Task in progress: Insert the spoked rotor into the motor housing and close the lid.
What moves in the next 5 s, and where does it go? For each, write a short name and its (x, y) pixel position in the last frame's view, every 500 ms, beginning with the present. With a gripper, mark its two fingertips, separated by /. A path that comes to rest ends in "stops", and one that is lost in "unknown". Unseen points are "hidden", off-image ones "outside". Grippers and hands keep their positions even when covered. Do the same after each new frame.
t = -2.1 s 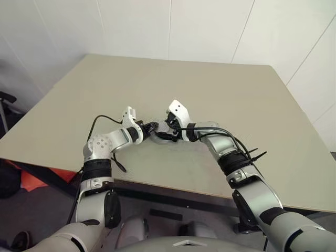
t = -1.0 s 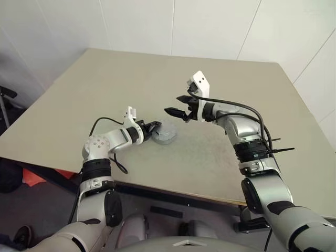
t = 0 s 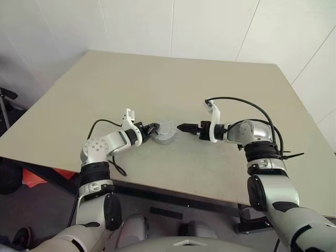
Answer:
round gray motor housing with lid: (163, 132) (160, 131) (156, 130) (153, 129) (153, 129) (152, 127) (152, 123) (152, 120) (153, 116) (154, 105) (153, 97)
left gripper: (160, 125)/(156, 131) (157, 124)/(154, 130) (153, 123)/(150, 129) (150, 121)/(147, 128) (149, 121)/(146, 128) (149, 120)/(146, 127) (147, 119)/(144, 125) (145, 117)/(143, 123) (143, 115)/(141, 121) (141, 112)/(139, 118) (130, 107)/(129, 116)
right gripper: (177, 127)/(180, 129) (160, 130)/(168, 135) (155, 125)/(165, 135) (152, 120)/(164, 132) (146, 124)/(157, 134) (150, 124)/(157, 132) (151, 118)/(157, 127) (151, 114)/(158, 124) (153, 109)/(158, 119) (156, 98)/(158, 110) (157, 89)/(157, 102)

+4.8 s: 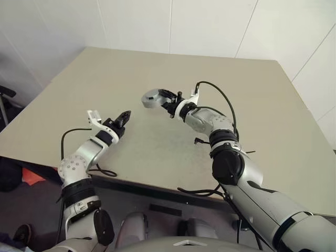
round gray motor housing with lid: (154, 99) (152, 96) (147, 99) (146, 101) (147, 98) (148, 98) (149, 98) (152, 103) (126, 109) (108, 117) (101, 121)
left gripper: (131, 111)/(129, 117) (128, 102)/(129, 116) (132, 94)/(139, 110) (132, 92)/(141, 109) (141, 89)/(148, 107) (142, 91)/(148, 106) (144, 92)/(148, 106) (146, 97)/(148, 110) (122, 103)/(124, 115) (104, 111)/(106, 122) (94, 113)/(97, 127)
right gripper: (158, 91)/(158, 103) (156, 87)/(156, 101) (151, 90)/(153, 104) (150, 92)/(152, 106) (150, 89)/(153, 104) (151, 88)/(154, 103) (152, 89)/(155, 104) (148, 91)/(157, 108) (154, 93)/(162, 107) stops

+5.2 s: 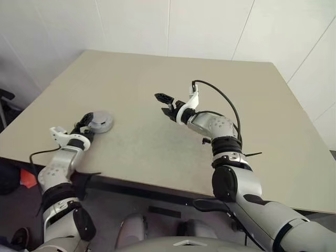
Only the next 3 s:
left gripper: (92, 112)/(96, 129) (61, 116)/(67, 130) (121, 111)/(136, 114) (138, 109)/(153, 118) (139, 110)/(154, 118) stops
right gripper: (154, 94)/(161, 108) (160, 98)/(169, 108) (184, 104)/(196, 99) (196, 121)/(204, 108) (190, 124)/(199, 112) (188, 124)/(197, 112) (187, 119)/(198, 108)

